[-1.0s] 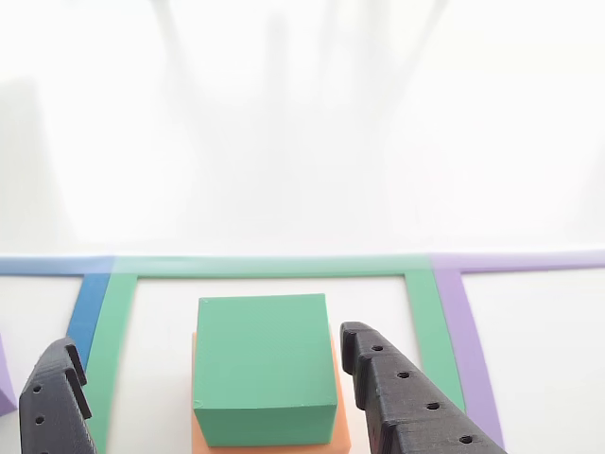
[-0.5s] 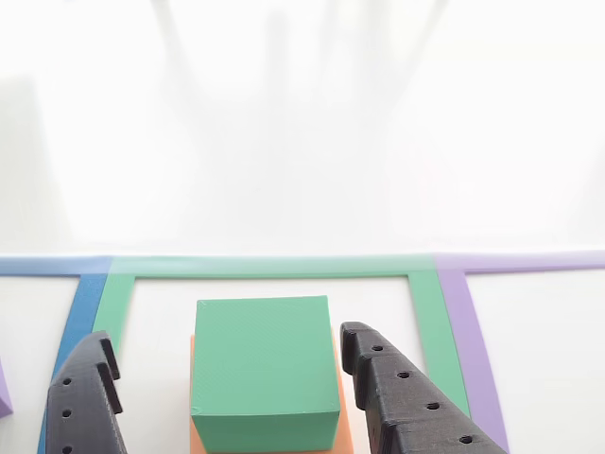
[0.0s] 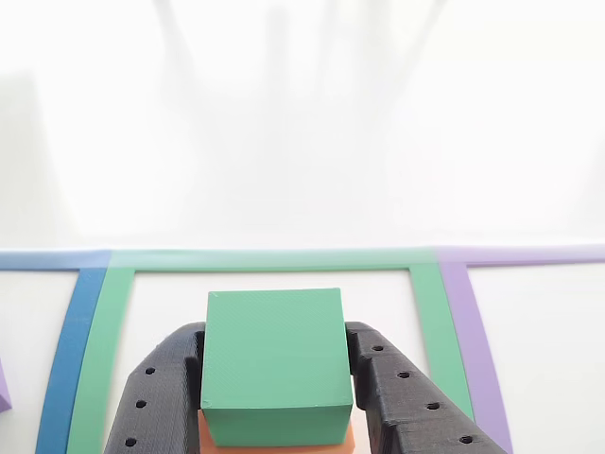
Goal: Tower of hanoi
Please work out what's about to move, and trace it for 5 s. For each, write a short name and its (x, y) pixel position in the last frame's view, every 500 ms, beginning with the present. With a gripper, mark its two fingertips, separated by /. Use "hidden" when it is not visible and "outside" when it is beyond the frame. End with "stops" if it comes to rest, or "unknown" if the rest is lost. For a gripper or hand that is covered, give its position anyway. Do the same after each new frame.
green cube: (277, 368) (277, 368) (277, 368) (277, 368) (277, 368) (277, 368) (277, 368) (277, 368) (277, 368) (272, 370) (269, 391)
small blue cube: hidden hidden hidden (53, 251) (44, 244) (0, 306) hidden hidden hidden hidden hidden
black gripper: (202, 325)/(348, 325) (202, 325)/(348, 325) (202, 325)/(348, 325) (202, 325)/(348, 325) (202, 325)/(348, 325) (202, 325)/(348, 325) (202, 325)/(348, 325) (202, 325)/(348, 325) (202, 325)/(348, 325) (193, 326)/(347, 325) (172, 327)/(346, 325)

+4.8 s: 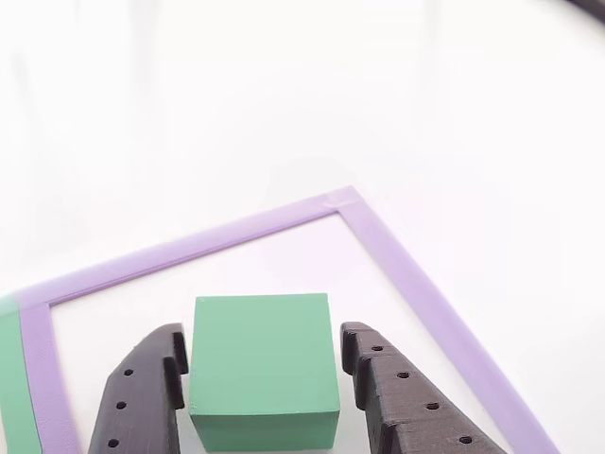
green cube: (264, 373) (277, 418) (356, 297) (472, 171) (580, 203) (603, 270) hidden hidden hidden hidden hidden
small blue cube: hidden hidden hidden (66, 188) (215, 94) (222, 148) (206, 259) (208, 312) (212, 353) (234, 364) (267, 362)
black gripper: (179, 326)/(346, 325) (162, 328)/(346, 325) (227, 329)/(346, 325) (298, 330)/(346, 325) (298, 330)/(346, 325) (173, 327)/(346, 325) (86, 337)/(346, 325) (68, 340)/(346, 325) (58, 342)/(346, 325) (61, 342)/(346, 325) (107, 334)/(346, 325)

